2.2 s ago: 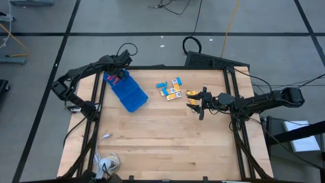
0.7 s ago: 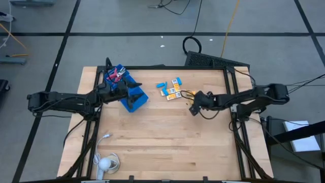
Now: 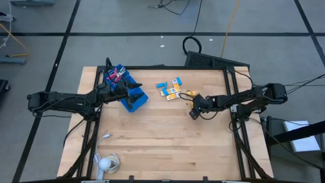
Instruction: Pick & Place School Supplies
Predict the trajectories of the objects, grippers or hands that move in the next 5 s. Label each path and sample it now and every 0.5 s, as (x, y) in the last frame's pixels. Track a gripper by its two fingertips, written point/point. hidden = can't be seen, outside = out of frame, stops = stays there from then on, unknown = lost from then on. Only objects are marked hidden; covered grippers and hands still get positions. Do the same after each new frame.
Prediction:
yellow and white small box: (193, 105) (193, 106) (187, 108) (181, 110) (174, 113) (173, 113) (174, 113) (172, 109) (151, 94) hidden hidden
robot's left gripper: (143, 85)/(145, 93) (143, 85)/(145, 93) (143, 86)/(145, 94) (154, 98)/(154, 107) (171, 109)/(170, 118) (173, 108)/(173, 117) (173, 110)/(173, 114) (172, 108)/(172, 109) (150, 88)/(151, 89) (127, 81)/(128, 81) (121, 83)/(123, 83)
robot's right gripper: (192, 110)/(196, 106) (195, 110)/(197, 109) (182, 111)/(182, 110) (175, 116)/(175, 115) stops

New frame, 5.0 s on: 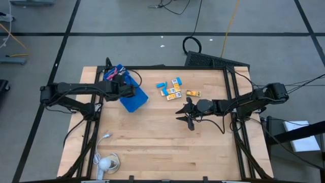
yellow and white small box: (193, 94) (193, 94) (193, 94) (193, 94) (193, 94) (193, 94) (193, 94) (193, 96) (189, 100) (178, 105) (178, 103)
robot's left gripper: (121, 83)/(123, 83) (123, 84)/(124, 84) (121, 83)/(124, 85) (119, 81)/(125, 84) (132, 78)/(137, 83) (141, 82)/(144, 89) (140, 81)/(143, 88) (140, 81)/(143, 88) (141, 81)/(143, 88) (149, 89)/(151, 94) (164, 98)/(166, 102)
robot's right gripper: (176, 118)/(176, 114) (176, 118)/(176, 114) (176, 118)/(176, 114) (176, 118)/(176, 114) (178, 110)/(179, 106) (192, 95)/(194, 91) (193, 98)/(195, 91) (195, 100)/(196, 96) (192, 102)/(192, 100) (179, 107)/(179, 104) (178, 104)/(178, 102)

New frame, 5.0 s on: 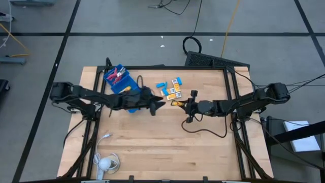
yellow and white small box: (178, 103) (179, 102) (179, 102) (179, 102) (179, 102) (178, 100) (173, 94) (168, 88) (157, 87) (129, 83) (123, 85)
robot's left gripper: (164, 98)/(166, 102) (169, 100)/(172, 104) (171, 100)/(174, 104) (176, 100)/(180, 105) (176, 100)/(179, 105) (177, 99)/(178, 100) (173, 93)/(174, 95) (166, 87)/(167, 89) (156, 87)/(158, 88) (130, 82)/(132, 83) (120, 85)/(122, 86)
robot's right gripper: (178, 104)/(178, 102) (179, 103)/(179, 100) (178, 103)/(179, 100) (179, 103)/(179, 100) (178, 103)/(179, 100) (178, 103)/(179, 100) (180, 102)/(182, 96) (186, 102)/(189, 96) (190, 100)/(193, 94) stops

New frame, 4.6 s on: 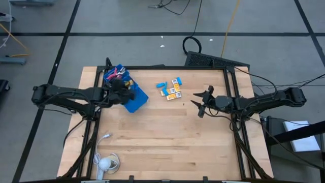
yellow and white small box: (174, 96) (174, 96) (174, 96) (174, 96) (174, 96) (174, 96) (174, 96) (174, 96) (174, 96) (174, 97) (175, 104)
robot's left gripper: (127, 83)/(129, 84) (120, 86)/(122, 86) (120, 86)/(124, 87) (120, 86)/(124, 86) (122, 85)/(126, 86) (120, 92)/(123, 93) (114, 90)/(118, 91) (137, 81)/(140, 84) (143, 83)/(146, 91) stops
robot's right gripper: (191, 100)/(193, 94) (191, 100)/(193, 94) (191, 100)/(193, 94) (191, 100)/(193, 94) (190, 100)/(193, 94) (190, 100)/(193, 94) (190, 100)/(193, 94) (189, 101)/(191, 95) (176, 99)/(179, 93) (174, 100)/(175, 94) (180, 112)/(180, 106)

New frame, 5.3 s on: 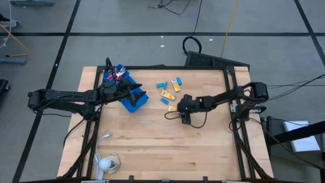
yellow and white small box: (176, 109) (175, 110) (175, 109) (172, 107) (169, 104) (169, 102) (169, 101) (169, 101) (162, 97) (139, 89) hidden
robot's left gripper: (143, 85)/(146, 92) (143, 85)/(146, 92) (143, 86)/(146, 91) (145, 90)/(150, 93) (157, 97)/(160, 101) (165, 99)/(169, 103) (165, 99)/(169, 103) (166, 99)/(168, 101) (165, 94)/(166, 95) (142, 83)/(143, 83) (120, 86)/(121, 86)
robot's right gripper: (179, 115)/(180, 108) (181, 115)/(182, 110) (179, 114)/(180, 110) (174, 110)/(175, 105) (172, 107)/(172, 102) (171, 105)/(172, 100) (171, 104)/(172, 99) (171, 105)/(172, 100) (172, 107)/(173, 100) (179, 108)/(181, 100) (180, 107)/(181, 99)

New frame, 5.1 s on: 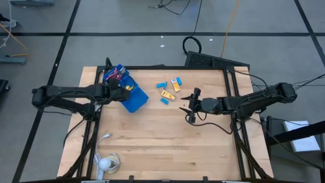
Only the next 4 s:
robot's left gripper: (119, 86)/(120, 86) (117, 86)/(119, 87) (118, 86)/(122, 87) (124, 77)/(128, 78) (145, 73)/(148, 76) (146, 76)/(150, 81) (146, 75)/(151, 80) (149, 76)/(153, 81) (150, 78)/(154, 83)
robot's right gripper: (179, 107)/(181, 99) (179, 107)/(181, 99) (179, 107)/(181, 99) (180, 106)/(182, 98) (179, 94)/(183, 89) (174, 91)/(178, 86) (176, 89)/(180, 84) (176, 94)/(180, 89) (179, 99)/(182, 94)

